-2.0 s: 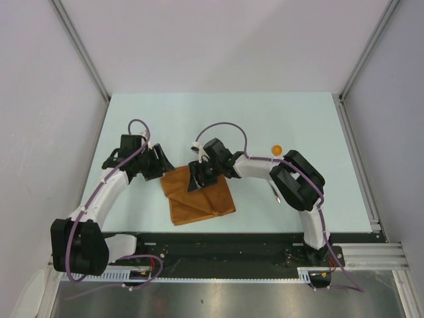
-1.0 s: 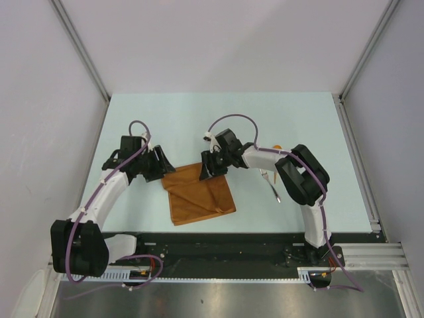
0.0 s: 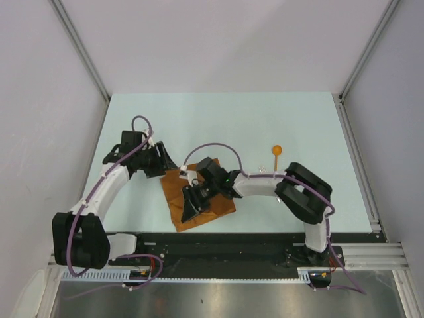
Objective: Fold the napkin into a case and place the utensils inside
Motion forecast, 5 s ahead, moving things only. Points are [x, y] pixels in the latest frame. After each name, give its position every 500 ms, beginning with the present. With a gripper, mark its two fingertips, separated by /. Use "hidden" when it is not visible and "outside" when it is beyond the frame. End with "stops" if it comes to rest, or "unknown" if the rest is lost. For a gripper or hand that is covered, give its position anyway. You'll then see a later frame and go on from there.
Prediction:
orange cloth napkin: [197, 195] [197, 195] [197, 195] [197, 196] [196, 195] [196, 195] [196, 191] [196, 177] stops
robot's left gripper: [165, 172]/[176, 168] [171, 173]/[181, 168] [170, 175]/[181, 171] [171, 182]/[182, 178] [187, 172]/[192, 171] [189, 172]/[194, 172] [184, 166]/[189, 165] [177, 164]/[185, 163] [171, 181]/[181, 178] [165, 203]/[176, 199] [167, 202]/[175, 199]
robot's right gripper: [182, 220]/[187, 218] [191, 196]/[201, 194] [184, 199]/[192, 196] [184, 219]/[193, 216] [209, 215]/[212, 214] [230, 219]/[230, 219] [230, 212]/[230, 212] [229, 150]/[229, 150] [230, 161]/[240, 162] [222, 196]/[230, 197] [227, 197]/[235, 200]

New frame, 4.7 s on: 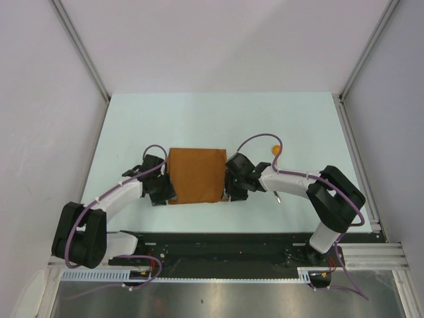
robot's left gripper: [166, 203]/[176, 198] [169, 202]/[175, 199] [169, 201]/[174, 199] [170, 199]/[173, 198] [171, 187]/[171, 187] [167, 184]/[167, 184] [169, 181]/[169, 181] [167, 183]/[167, 183] [163, 180]/[163, 180] [160, 186]/[160, 186] [157, 189]/[160, 188]
robot's right gripper: [223, 197]/[231, 199] [225, 196]/[232, 199] [227, 197]/[231, 200] [227, 199]/[227, 199] [225, 198]/[225, 198] [221, 194]/[221, 194] [222, 190]/[222, 190] [221, 190]/[221, 190] [215, 195]/[215, 195] stops

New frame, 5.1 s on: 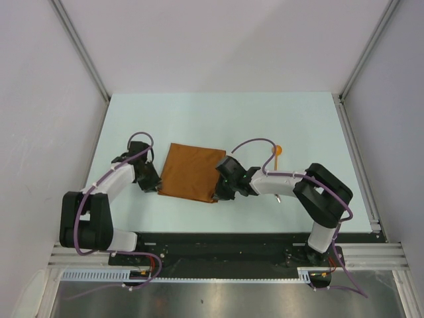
orange cloth napkin: [192, 173] [192, 173] [192, 173] [192, 173] [192, 173] [196, 172] [197, 172] [197, 172] [198, 173] [200, 174] [203, 176]
robot's left gripper: [156, 190]/[161, 187] [159, 178]/[161, 177] [163, 182]/[163, 182] [163, 190]/[163, 190] [164, 190]/[164, 190] [165, 193]/[170, 189] [170, 174]/[174, 170] [166, 177]/[172, 174] [162, 187]/[169, 183] [171, 191]/[176, 187] [182, 204]/[189, 200]
robot's right gripper: [213, 197]/[213, 197] [210, 197]/[216, 198] [195, 186]/[202, 186] [203, 197]/[208, 197] [210, 196]/[215, 196] [217, 190]/[223, 190] [217, 185]/[220, 185] [224, 190]/[226, 189] [222, 186]/[226, 186] [224, 192]/[235, 193] [234, 187]/[244, 188]

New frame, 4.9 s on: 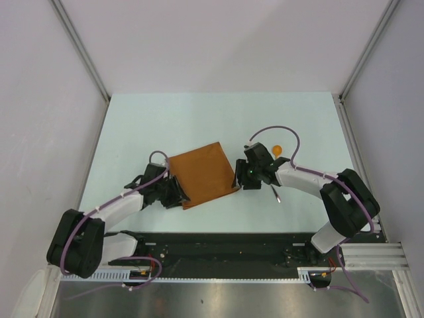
robot's left gripper: [183, 203]/[189, 199] [166, 192]/[176, 186] [164, 192]/[174, 186] [164, 192]/[175, 186] [164, 192]/[175, 186] [165, 181]/[174, 175] [170, 175]/[174, 172] [177, 192]/[180, 191] [177, 202]/[180, 200] [179, 206]/[181, 205] [179, 207]/[181, 205]
robot's right gripper: [233, 187]/[243, 188] [238, 185]/[241, 185] [238, 187]/[240, 187] [236, 185]/[237, 185] [236, 186]/[236, 186] [221, 173]/[221, 173] [192, 166]/[192, 166] [186, 164]/[186, 164] [180, 161]/[180, 161] stops

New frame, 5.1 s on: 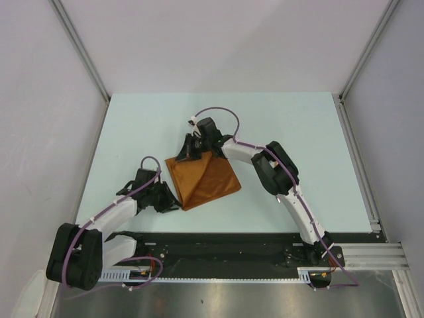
robot's left gripper: [179, 207]/[181, 206] [180, 207]/[183, 206] [179, 210]/[182, 208] [168, 186]/[175, 181] [162, 170]/[171, 165] [164, 168]/[172, 164] [165, 165]/[169, 163] [163, 163]/[170, 160] [175, 167]/[177, 166] [185, 196]/[185, 196] [186, 201]/[186, 201]
robot's right gripper: [177, 160]/[177, 160] [175, 159]/[175, 159] [175, 161]/[175, 161] [173, 155]/[180, 157] [209, 138]/[215, 139] [214, 147]/[218, 148] [214, 147]/[218, 149] [213, 144]/[216, 146] [217, 145]/[221, 146] [210, 146]/[210, 146] [211, 147]/[211, 147]

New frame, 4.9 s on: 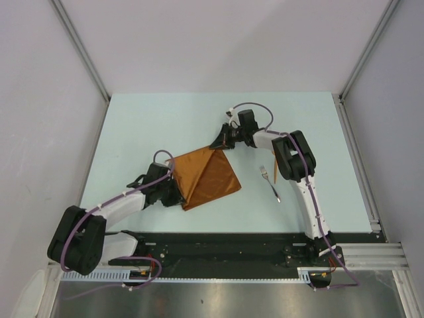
robot's left gripper: [185, 201]/[185, 201] [186, 193]/[186, 193] [184, 207]/[184, 207] [185, 206]/[185, 206] [185, 204]/[186, 203] [172, 178]/[180, 172] [162, 168]/[172, 159] [163, 168]/[173, 159] [157, 166]/[166, 157] [143, 168]/[152, 159] [146, 170]/[155, 161]
robot's right gripper: [211, 148]/[211, 148] [211, 147]/[211, 147] [192, 168]/[192, 168] [203, 165]/[203, 165] [207, 148]/[207, 148] [214, 146]/[218, 147] [232, 164]/[240, 165] [229, 173]/[238, 173] [198, 170]/[216, 162] [177, 200]/[182, 195] [184, 204]/[191, 198]

